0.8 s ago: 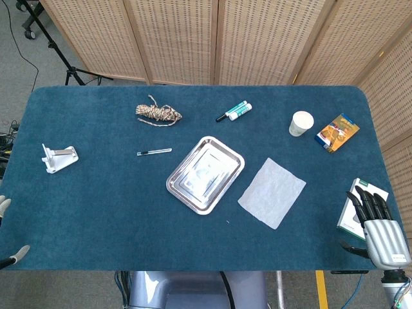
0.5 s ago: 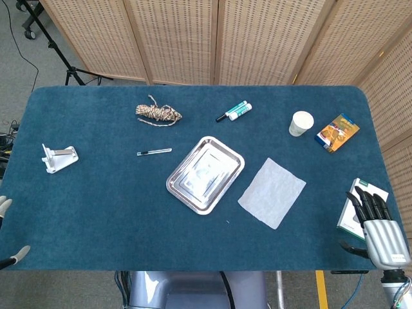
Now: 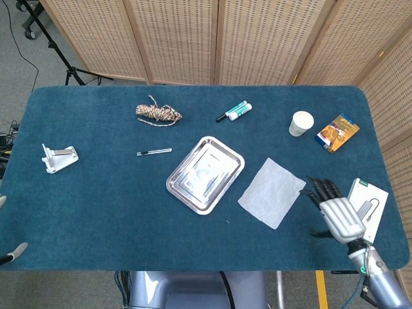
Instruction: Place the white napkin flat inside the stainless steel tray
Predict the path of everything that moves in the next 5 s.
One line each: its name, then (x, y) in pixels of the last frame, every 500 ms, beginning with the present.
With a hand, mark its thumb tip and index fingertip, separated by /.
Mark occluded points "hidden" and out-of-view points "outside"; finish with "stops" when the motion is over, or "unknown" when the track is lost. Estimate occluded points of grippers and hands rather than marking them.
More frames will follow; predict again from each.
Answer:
white napkin: (272, 193) (272, 193) (272, 193) (272, 193) (272, 193) (274, 194) (265, 181) (241, 165) (225, 167) (220, 167) (213, 168)
left robot hand: (26, 243)/(6, 197) (26, 241)/(5, 194) (26, 240)/(5, 193) (26, 240)/(5, 193) (26, 239)/(4, 192) (26, 239)/(4, 192) (26, 239)/(4, 192) (26, 237)/(4, 191) (26, 234)/(4, 187) stops
right robot hand: (310, 232)/(302, 191) (264, 217)/(255, 192) (244, 208)/(235, 191) (242, 204)/(232, 189) (245, 205)/(236, 189) (246, 201)/(243, 192) (238, 185)/(233, 178) (214, 173)/(208, 163) (192, 175)/(187, 167) (187, 176)/(182, 168) (182, 176)/(176, 168)

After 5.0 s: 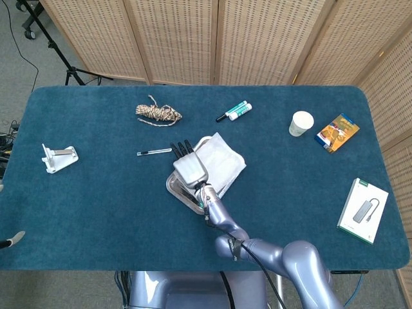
white napkin: (213, 168) (209, 173) (207, 175) stops
left robot hand: (24, 232)/(3, 185) (27, 233)/(7, 186) (30, 235)/(13, 188) (35, 235)/(18, 189) stops
right robot hand: (182, 176)/(176, 168) (180, 184)/(162, 154) (192, 178)/(181, 164) (224, 181)/(218, 177) (230, 182)/(225, 178) (230, 182)/(224, 178) (230, 182)/(225, 178) (230, 180)/(224, 174) (229, 178)/(224, 170) (228, 177)/(221, 168) (226, 176)/(216, 162)

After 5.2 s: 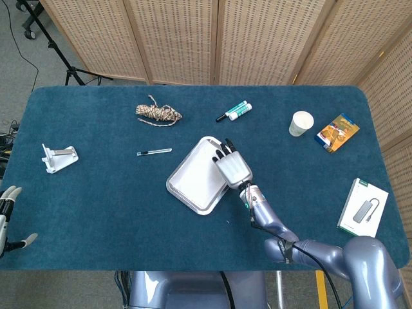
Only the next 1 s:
right robot hand: (225, 175)/(214, 159) (244, 178)/(232, 142) (296, 192)/(292, 149)

